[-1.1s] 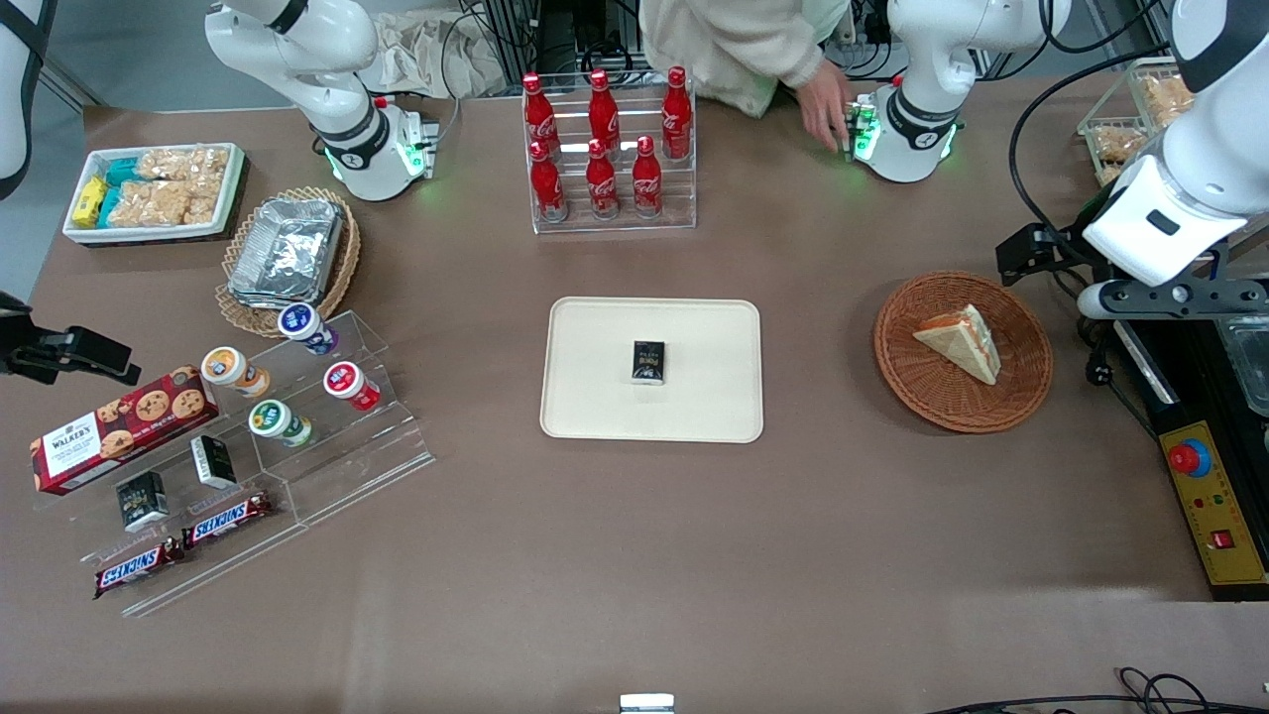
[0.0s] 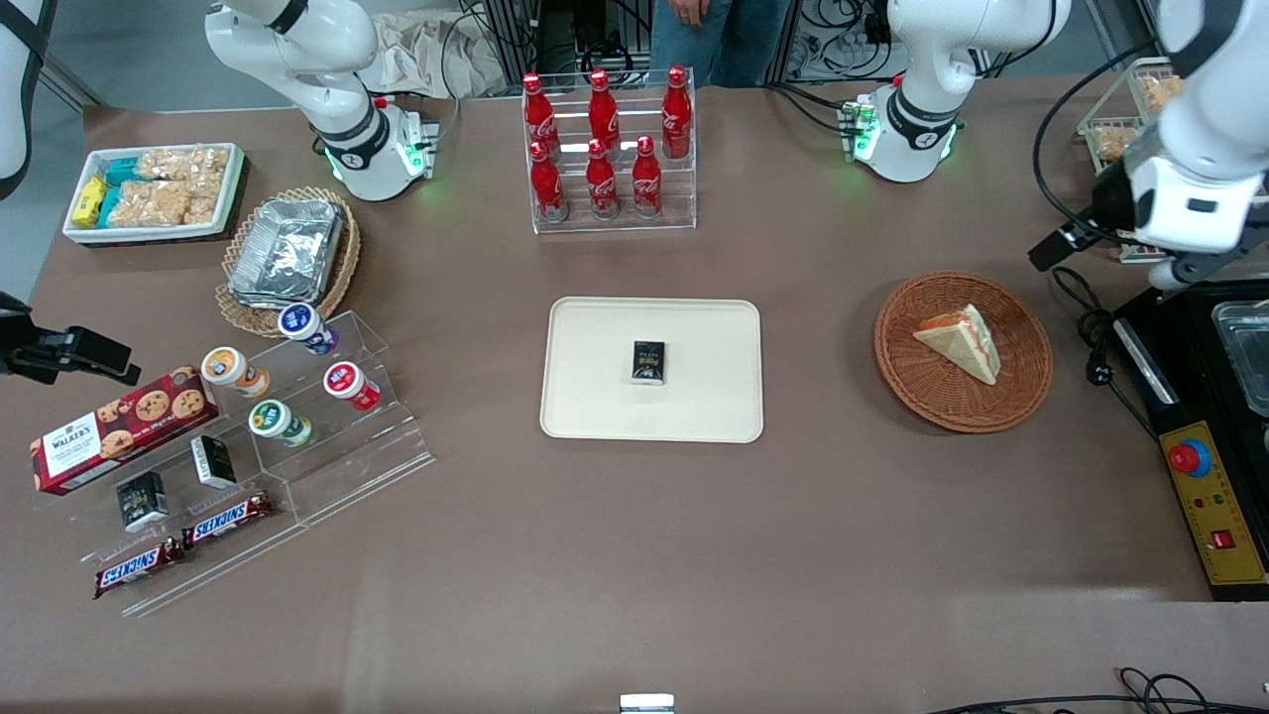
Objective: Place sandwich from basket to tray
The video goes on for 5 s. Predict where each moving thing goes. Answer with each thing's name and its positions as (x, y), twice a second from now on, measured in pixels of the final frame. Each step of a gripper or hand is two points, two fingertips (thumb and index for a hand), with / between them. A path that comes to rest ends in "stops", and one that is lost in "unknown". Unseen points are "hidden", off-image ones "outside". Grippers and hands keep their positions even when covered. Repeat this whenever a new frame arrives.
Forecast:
triangular sandwich: (962, 343) (962, 343) (962, 343) (962, 347) (962, 353) (867, 353) (792, 357) (760, 369) (740, 377) stops
right robot gripper: (1146, 280)/(1186, 270) (1073, 311)/(1107, 300) (999, 343)/(1029, 329) (964, 360)/(991, 346) (962, 365)/(988, 351) (860, 355)/(887, 351) (779, 355)/(808, 357) (747, 372)/(776, 372) (725, 386)/(756, 386) (737, 385)/(776, 383) (809, 351)/(855, 347)
human hand: (702, 12)/(694, 26) (678, 19)/(670, 35) (653, 26)/(646, 44) (665, 22)/(657, 38) (708, 9)/(700, 21) outside outside outside outside outside outside

